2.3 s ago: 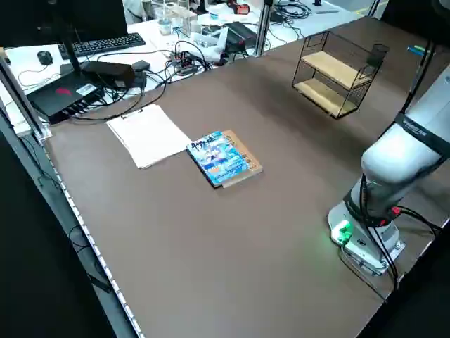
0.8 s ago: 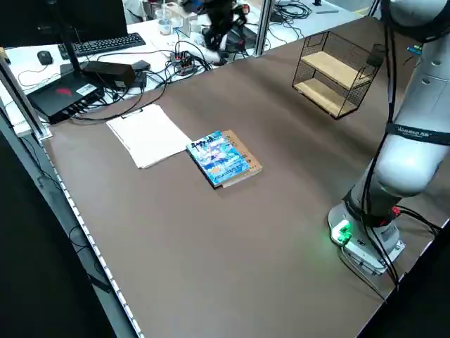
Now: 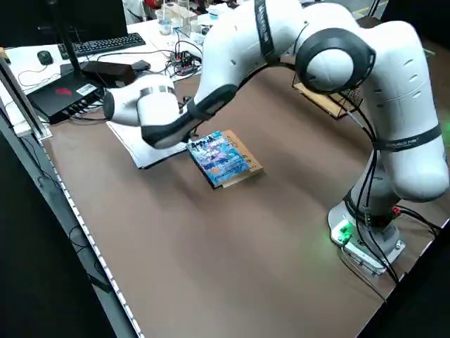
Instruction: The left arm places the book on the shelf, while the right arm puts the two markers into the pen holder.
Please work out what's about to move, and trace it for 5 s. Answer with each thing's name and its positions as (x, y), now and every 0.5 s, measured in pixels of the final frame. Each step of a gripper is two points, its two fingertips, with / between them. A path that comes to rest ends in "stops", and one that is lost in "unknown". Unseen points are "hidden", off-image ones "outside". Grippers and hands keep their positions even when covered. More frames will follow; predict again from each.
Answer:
blue book: (217, 158) (217, 158) (217, 158) (218, 158) (219, 158) (219, 157) (217, 154) (230, 128) (248, 94) hidden hidden
blue marker: (418, 52) (418, 52) (418, 52) (418, 52) (418, 52) (418, 52) (418, 52) (417, 51) (415, 50) (410, 36) hidden
left gripper: (184, 143)/(188, 120) (188, 163)/(192, 139) (196, 168)/(199, 146) (201, 168)/(203, 151) (204, 167)/(206, 155) (205, 165)/(207, 157) (202, 162)/(204, 154) (215, 135)/(216, 127) (232, 100)/(234, 92) (271, 67)/(272, 60) (302, 51)/(303, 44)
right gripper: outside outside (407, 16)/(416, 13) (408, 25)/(416, 21) (409, 37)/(416, 33) (409, 46)/(416, 42) (410, 50)/(416, 46) (410, 50)/(415, 46) (409, 48)/(413, 45) (404, 35)/(408, 33) (395, 25)/(399, 23)

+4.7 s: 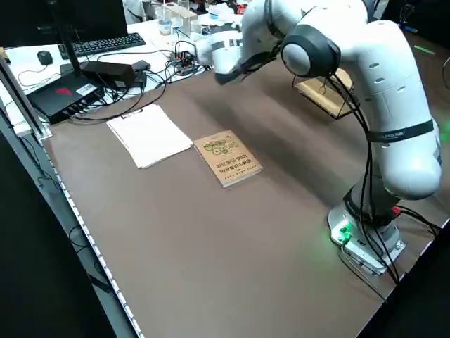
left gripper: (292, 52)/(294, 45) (310, 51)/(311, 44) (317, 52)/(318, 45) (320, 54)/(322, 47) (323, 57)/(324, 50) (324, 62)/(325, 55) (324, 67)/(325, 58) (322, 71)/(325, 58) (315, 72)/(320, 57) (309, 72)/(315, 55) (283, 74)/(295, 57)
right gripper: (401, 27)/(404, 25) (391, 23)/(394, 21) (385, 22)/(389, 20) (381, 22)/(384, 20) (378, 25)/(381, 23) (377, 30)/(380, 27) (375, 33)/(381, 30) (374, 33)/(383, 29) (383, 30)/(392, 26) (393, 28)/(401, 24) (404, 35)/(412, 30)

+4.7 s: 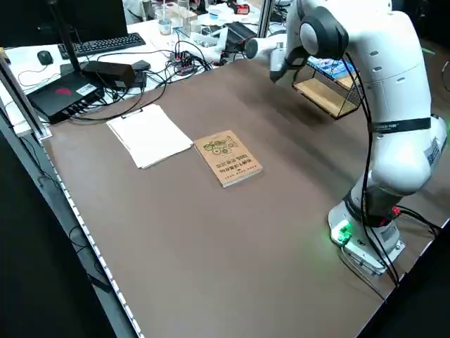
green marker: (425, 50) (425, 50) (425, 50) (425, 50) (425, 50) (418, 37) (412, 25) (405, 23) (396, 23) (387, 28) (381, 37)
left gripper: (307, 73)/(314, 54) (271, 75)/(285, 59) (250, 76)/(269, 62) outside outside outside outside outside outside outside outside
right gripper: (396, 27)/(404, 23) (408, 39)/(416, 34) (415, 46)/(422, 42) (417, 48)/(422, 44) (418, 49)/(422, 46) (412, 37)/(416, 34) (407, 25)/(410, 22) (400, 21)/(403, 19) (392, 19)/(396, 17) (385, 22)/(389, 20) (380, 27)/(385, 25)

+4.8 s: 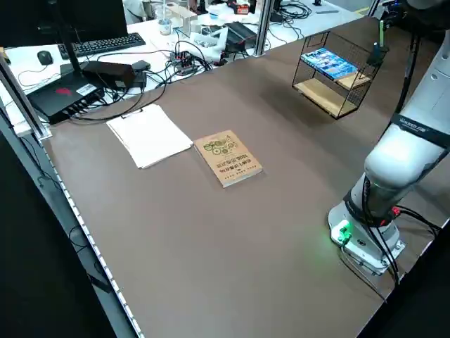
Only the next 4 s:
green marker: (382, 34) (381, 42) (380, 50) stops

